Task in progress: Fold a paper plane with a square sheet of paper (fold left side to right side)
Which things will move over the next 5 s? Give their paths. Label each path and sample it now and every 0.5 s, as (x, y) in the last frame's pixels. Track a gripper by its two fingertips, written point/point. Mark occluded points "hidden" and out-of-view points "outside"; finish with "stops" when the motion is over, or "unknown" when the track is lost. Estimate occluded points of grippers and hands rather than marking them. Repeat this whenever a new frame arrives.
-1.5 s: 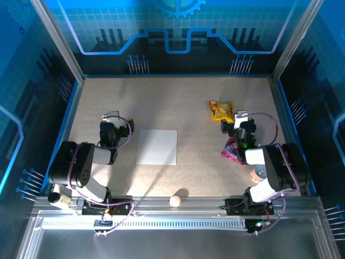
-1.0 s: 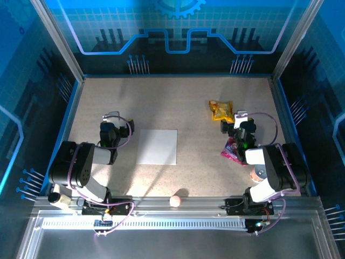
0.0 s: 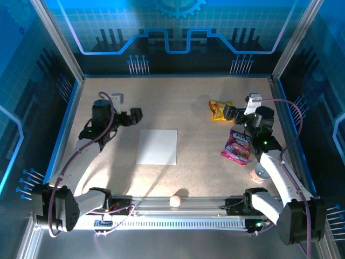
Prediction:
white square paper sheet: (157, 147) (165, 144) (173, 141) (178, 139) (178, 139) (178, 139) (178, 139) (177, 139) (176, 138) (178, 133) (179, 129)
robot's left gripper: (122, 111)/(140, 111) (151, 150)/(167, 149) (161, 148)/(177, 145) (174, 143)/(189, 141) (163, 145)/(174, 141) (164, 146)/(174, 143) (164, 146)/(174, 143) (164, 146)/(174, 143) (159, 145)/(170, 141) (148, 127)/(157, 122) (158, 124)/(162, 123)
robot's right gripper: (228, 104)/(247, 104) (221, 116)/(237, 119) (223, 117)/(239, 121) (220, 122)/(237, 126) (194, 125)/(211, 124) (185, 130)/(201, 127) (183, 130)/(199, 127) (181, 133)/(192, 130) (181, 136)/(186, 135) (187, 124)/(189, 123) (186, 120)/(188, 120)

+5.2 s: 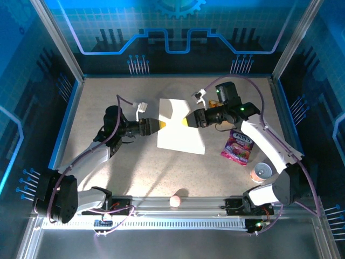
white square paper sheet: (179, 127) (176, 133) (173, 139) (170, 146) (170, 146) (170, 146) (171, 145) (173, 145) (176, 145) stops
robot's left gripper: (163, 125)/(166, 124) (164, 124)/(165, 124) (160, 133)/(160, 133) (156, 143)/(157, 143) (155, 144)/(156, 143) (156, 142)/(156, 142) (156, 141)/(160, 139) (164, 141)/(169, 137) (169, 141)/(175, 138) (175, 142)/(175, 142) (175, 142)/(176, 142)
robot's right gripper: (183, 123)/(184, 123) (181, 124)/(184, 123) (192, 123)/(202, 125) (193, 133)/(198, 135) (184, 138)/(184, 138) (182, 143)/(182, 143) stops

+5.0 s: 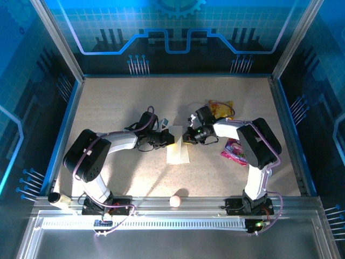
robot's left gripper: (175, 142)/(176, 142) (176, 143)/(176, 143) (176, 141)/(176, 141) (176, 142)/(176, 141) (176, 141)/(176, 141) (165, 139)/(174, 136) (167, 143)/(177, 141) stops
robot's right gripper: (183, 142)/(183, 142) (190, 136)/(193, 137) (186, 137)/(193, 139) (180, 138)/(184, 140) (180, 140)/(181, 140) (183, 141)/(183, 141) (185, 142)/(185, 142) (185, 142)/(185, 142) (187, 137)/(193, 138) (193, 133)/(200, 135) (193, 133)/(201, 135)

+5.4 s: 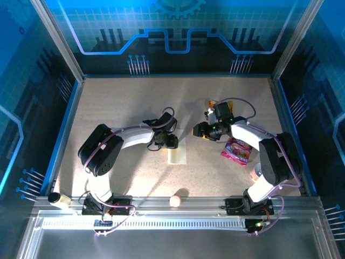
robot's left gripper: (168, 146)/(175, 146) (168, 146)/(175, 146) (168, 146)/(175, 146) (168, 146)/(175, 146) (166, 137)/(175, 138) (176, 145)/(177, 145) (173, 149)/(174, 148) (166, 150)/(166, 150) (171, 145)/(172, 145) (175, 148)/(175, 147) (175, 148)/(175, 147)
robot's right gripper: (194, 134)/(201, 136) (193, 135)/(199, 137) (185, 140)/(185, 140) (182, 145)/(182, 145) stops

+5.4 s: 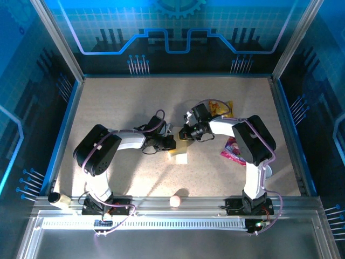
robot's left gripper: (175, 148)/(175, 147) (175, 148)/(175, 148) (170, 157)/(170, 157) (168, 164)/(169, 164) (167, 161)/(167, 161) (175, 153)/(175, 153) (174, 154)/(175, 154) (175, 154)/(175, 154) (176, 153)/(177, 153) (178, 149)/(179, 149) (178, 146)/(178, 146)
robot's right gripper: (179, 139)/(179, 139) (180, 140)/(180, 140) (180, 140)/(180, 140) (180, 140)/(180, 140) (180, 140)/(180, 140) (180, 140)/(180, 140) (182, 138)/(183, 138) (185, 149)/(186, 149) (184, 153)/(185, 153) stops

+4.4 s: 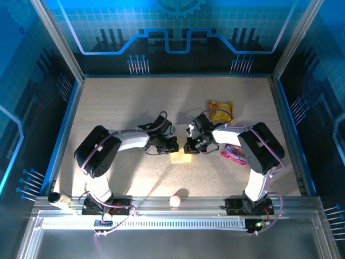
robot's left gripper: (177, 151)/(178, 151) (178, 147)/(178, 147) (177, 146)/(177, 146) (172, 141)/(173, 141) (172, 137)/(172, 137) (164, 132)/(164, 132) (174, 135)/(175, 135) (176, 133)/(176, 133) (173, 129)/(174, 129) (173, 123)/(173, 123) (167, 120)/(167, 120)

